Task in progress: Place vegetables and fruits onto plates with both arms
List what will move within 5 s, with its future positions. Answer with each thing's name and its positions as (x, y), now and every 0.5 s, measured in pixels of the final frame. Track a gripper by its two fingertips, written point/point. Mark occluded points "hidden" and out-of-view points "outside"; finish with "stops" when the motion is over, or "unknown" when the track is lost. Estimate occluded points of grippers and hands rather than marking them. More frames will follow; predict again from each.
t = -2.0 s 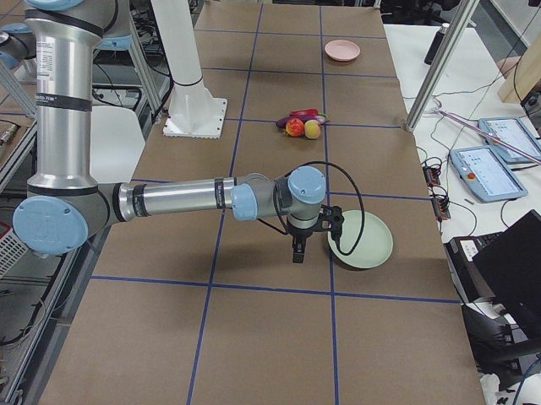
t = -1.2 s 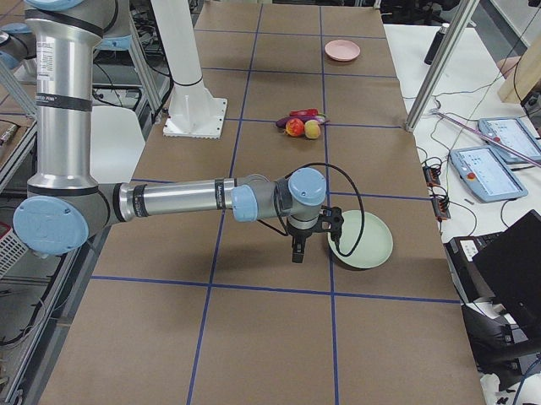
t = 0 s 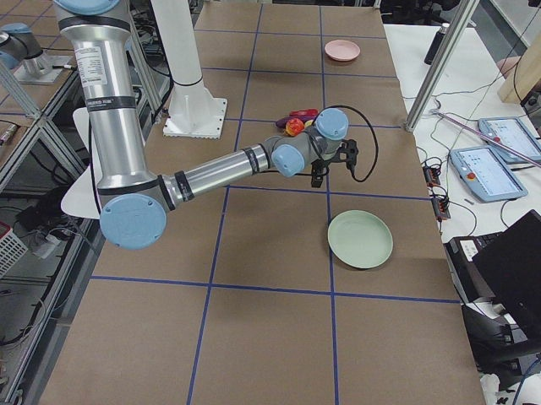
yellow peach: (312, 129) (312, 129) (312, 129) (312, 129) (312, 129) (312, 129) (312, 130) (312, 130) (314, 130) (323, 127) (331, 124)
robot's right gripper: (314, 160)/(314, 183) (315, 128)/(314, 148) (308, 119)/(308, 137) (312, 118)/(311, 135) (314, 117)/(314, 133) (314, 118)/(313, 134) (313, 119)/(312, 135) (314, 118)/(313, 134) (314, 119)/(313, 135) (314, 120)/(313, 133) (331, 116)/(329, 130)

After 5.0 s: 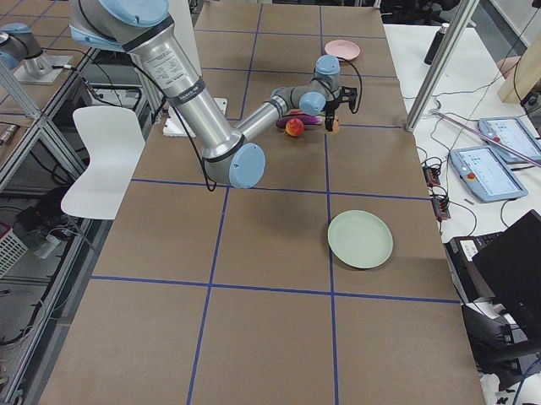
yellow peach: (331, 124) (344, 166) (356, 208) (362, 240) (358, 250) stops
red chili pepper: (304, 113) (304, 113) (304, 113) (304, 113) (304, 113) (304, 113) (304, 113) (304, 113) (304, 113) (311, 101) (321, 80)
robot's left gripper: (300, 1)/(299, 5) (305, 23)/(306, 25) (305, 56)/(307, 61) (308, 78)/(311, 86) (309, 98)/(311, 109) (306, 104)/(308, 115) (310, 103)/(311, 113) (309, 106)/(310, 115) (308, 108)/(309, 116) (306, 111)/(307, 115) (318, 91)/(320, 95)
robot's right gripper: (333, 116)/(331, 131) (361, 146)/(360, 162) (375, 199)/(374, 216) (364, 230)/(363, 248) (363, 225)/(363, 246) (363, 218)/(363, 240) (362, 217)/(362, 239) (361, 216)/(361, 238) (360, 214)/(360, 237) (358, 214)/(358, 236) (361, 205)/(360, 228)

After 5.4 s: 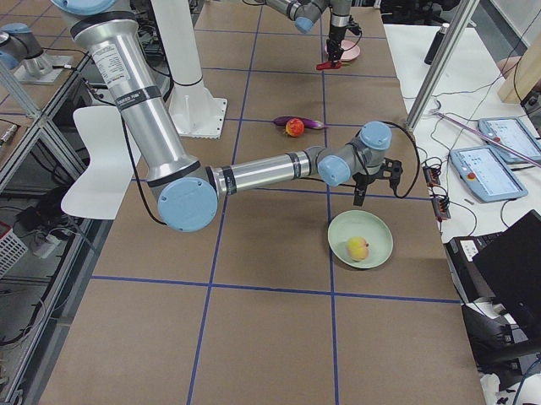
red pomegranate: (294, 127) hidden (294, 127) (294, 127) (294, 127) (294, 127) (294, 128) (300, 132) (322, 146) (344, 161) (357, 186)
red chili pepper: (329, 65) (338, 47) (341, 43) (343, 49) (345, 51) stops
robot's left gripper: (330, 64)/(333, 68) (341, 43)/(344, 47) (342, 39)/(345, 43) (345, 39)/(348, 44) (347, 35)/(354, 44) (348, 35)/(356, 44) (342, 45)/(352, 53) (322, 72)/(333, 80) (312, 90)/(321, 98) (303, 106)/(308, 116) (301, 111)/(301, 122)
robot's right gripper: (359, 181)/(356, 203) (331, 140)/(326, 159) (311, 122)/(306, 140) (301, 115)/(294, 132) (296, 117)/(288, 132) (299, 117)/(290, 132) (298, 118)/(289, 133) (297, 121)/(290, 132) (313, 120)/(306, 132) (344, 143)/(338, 157) (360, 176)/(356, 191)

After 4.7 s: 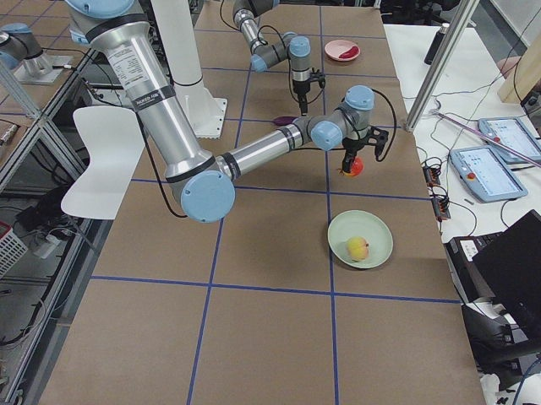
red pomegranate: (353, 166) (359, 198) (360, 216) (358, 225) (356, 226) (352, 222) (348, 219) stops
purple eggplant: (299, 122) (299, 122) (303, 112) (310, 95) (318, 72) (327, 50) (337, 38) (345, 40) (342, 44) stops
robot's left gripper: (302, 108)/(304, 119) (301, 114)/(300, 125) (301, 120)/(300, 127) (308, 104)/(308, 108) (319, 67)/(321, 70) (326, 48)/(330, 51) (336, 37)/(341, 39) (345, 39)/(350, 42) (342, 36)/(355, 42) (331, 25)/(340, 32) (314, 15)/(316, 22)
robot's right gripper: (353, 156)/(347, 170) (362, 189)/(358, 204) (364, 209)/(361, 225) (361, 216)/(358, 232) (361, 203)/(358, 223) (358, 182)/(353, 202) (356, 172)/(350, 193) (350, 170)/(344, 191) (349, 167)/(344, 188) (349, 169)/(343, 192) (329, 192)/(328, 218)

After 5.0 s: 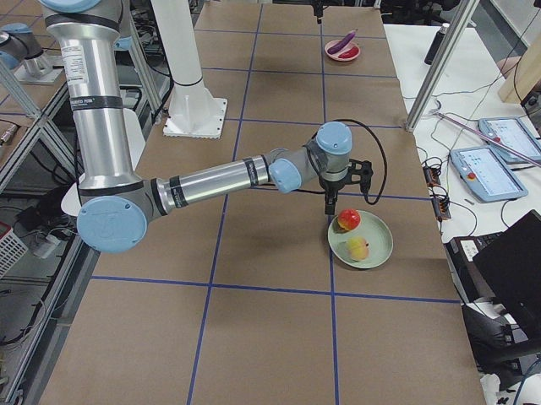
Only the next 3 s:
robot's left gripper: (314, 14)/(316, 21) outside/(311, 5) outside/(308, 1) stops
robot's right gripper: (328, 194)/(327, 219) (318, 219)/(321, 246) (306, 230)/(310, 258) (303, 230)/(306, 258) (299, 228)/(302, 256) stops

